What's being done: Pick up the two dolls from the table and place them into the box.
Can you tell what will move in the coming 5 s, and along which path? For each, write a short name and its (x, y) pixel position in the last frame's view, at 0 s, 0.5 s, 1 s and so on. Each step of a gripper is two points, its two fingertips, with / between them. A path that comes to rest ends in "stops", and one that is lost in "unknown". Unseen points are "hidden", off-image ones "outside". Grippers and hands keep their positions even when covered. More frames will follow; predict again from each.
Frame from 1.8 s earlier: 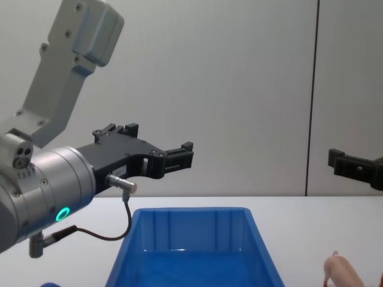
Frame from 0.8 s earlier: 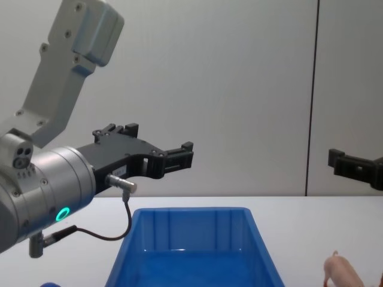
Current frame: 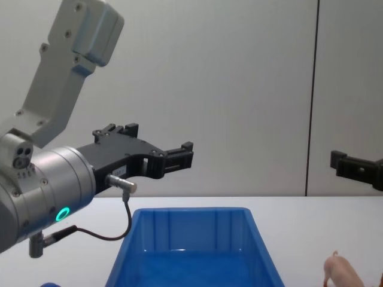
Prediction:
brown toy lion: (382, 281) (382, 281) (382, 281) (382, 281) (382, 280) (381, 277) (368, 237) (343, 201) (282, 224) (212, 269) (196, 279)
right gripper: (336, 160)/(382, 155) (347, 183)/(382, 177) (364, 217)/(382, 208) outside outside outside outside (335, 200)/(358, 195) (277, 195)/(303, 187) (223, 194)/(256, 184) (223, 196)/(266, 183)

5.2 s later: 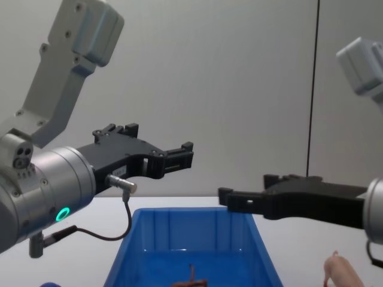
pink toy pig: (342, 274) (342, 274) (342, 274) (342, 274) (341, 274) (339, 274) (336, 268) (321, 235) (283, 199) (222, 228) (171, 270)
right gripper: (223, 196)/(270, 182) (266, 198)/(318, 184) (314, 221)/(372, 208) (325, 248)/(382, 238) (330, 264)/(375, 257) (334, 281)/(367, 276) (333, 280)/(361, 276) (319, 247)/(345, 242) (282, 211)/(307, 205) (238, 200)/(271, 192) (213, 198)/(257, 189)

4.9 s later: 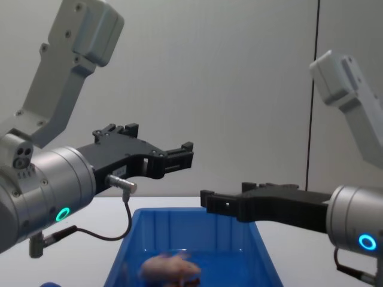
round blue toy: (50, 286) (50, 286) (50, 286) (50, 286) (50, 286) (50, 286) hidden hidden hidden hidden (53, 273)
left gripper: (133, 131)/(188, 154) (133, 131)/(188, 154) (133, 131)/(188, 154) (128, 135)/(183, 158) (102, 157)/(158, 178) (56, 196)/(114, 213) (42, 221)/(100, 237) (28, 247)/(85, 261) (22, 267)/(74, 280) outside outside
right gripper: (205, 199)/(248, 190) (242, 194)/(292, 186) (278, 190)/(333, 184) (303, 191)/(361, 185) (310, 191)/(369, 185) (312, 191)/(372, 185) stops

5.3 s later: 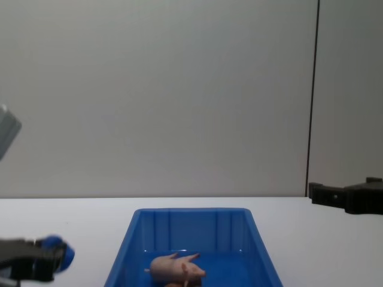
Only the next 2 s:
round blue toy: (56, 254) (86, 204) (127, 182) (140, 238) (144, 283)
left gripper: (40, 248)/(62, 255) (69, 198)/(90, 204) (109, 172)/(133, 179) (148, 158)/(184, 171) (171, 150)/(215, 168)

